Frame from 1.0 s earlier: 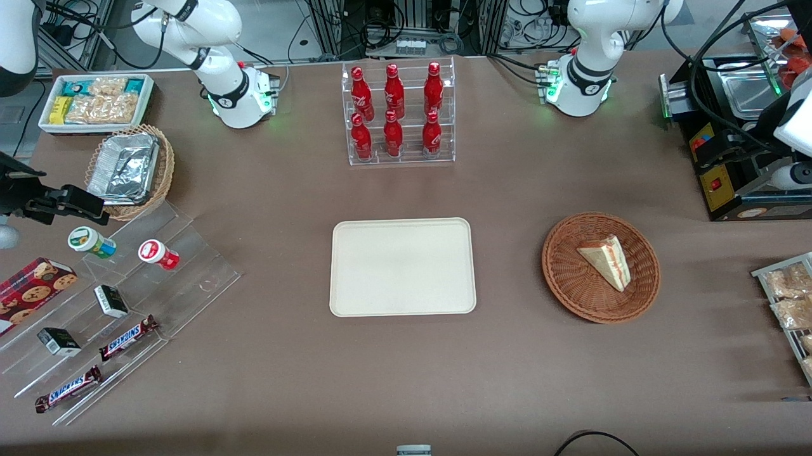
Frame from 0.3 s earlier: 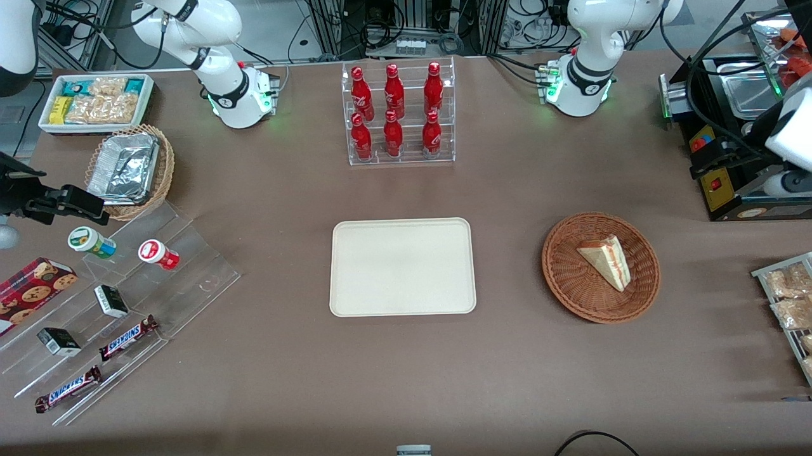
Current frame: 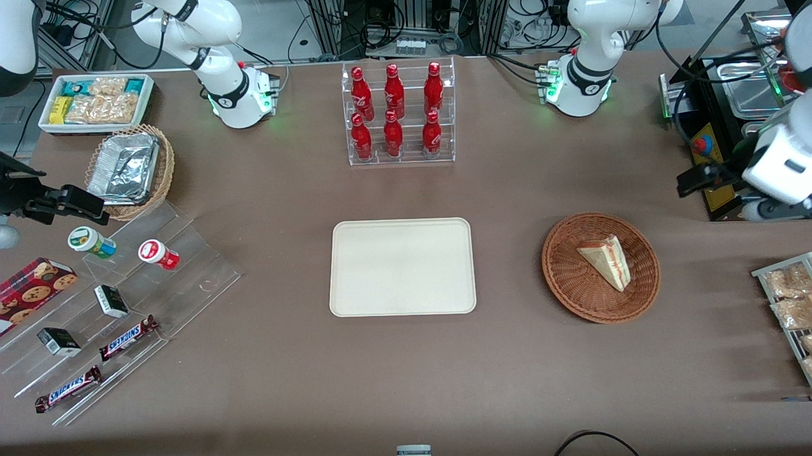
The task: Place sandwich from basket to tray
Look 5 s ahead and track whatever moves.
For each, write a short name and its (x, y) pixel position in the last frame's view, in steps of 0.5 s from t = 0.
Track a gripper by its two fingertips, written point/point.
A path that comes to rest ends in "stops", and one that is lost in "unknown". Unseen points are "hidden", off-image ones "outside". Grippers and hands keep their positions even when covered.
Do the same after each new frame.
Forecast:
triangular sandwich: (606, 261) (606, 261) (606, 261) (606, 261) (606, 261) (606, 261) (606, 261) (609, 262) (608, 256) (548, 257) (487, 258)
gripper: (682, 192)/(733, 185) (619, 223)/(660, 209) (604, 237)/(641, 223) (603, 244)/(637, 230) (600, 254)/(631, 238) (594, 260)/(623, 244) (597, 262)/(619, 246) (602, 257)/(611, 251) (604, 243)/(611, 240) (540, 234)/(548, 233) (487, 236)/(495, 236)

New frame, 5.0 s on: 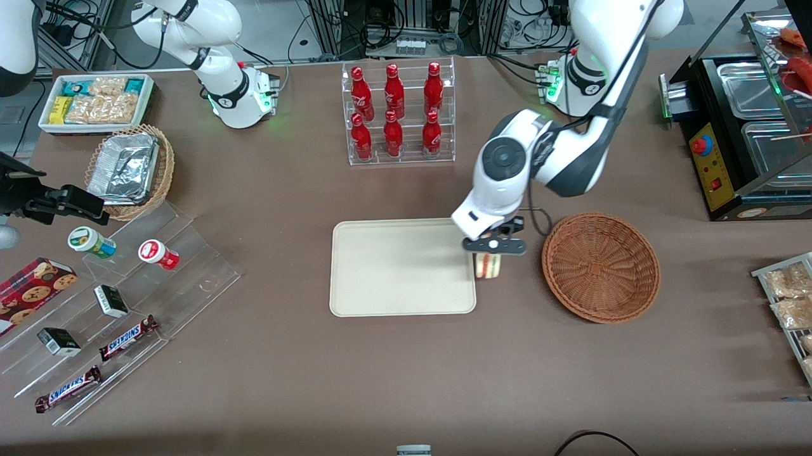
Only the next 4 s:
triangular sandwich: (487, 258) (462, 261) (445, 265) (438, 267) (434, 267) stops
gripper: (487, 236)/(495, 236) (461, 240)/(468, 241) (445, 247)/(452, 247) (439, 254)/(446, 254) (428, 254)/(434, 255) (418, 255)/(443, 257) (420, 265)/(456, 266) (493, 279)/(536, 276) (572, 273)/(618, 267)

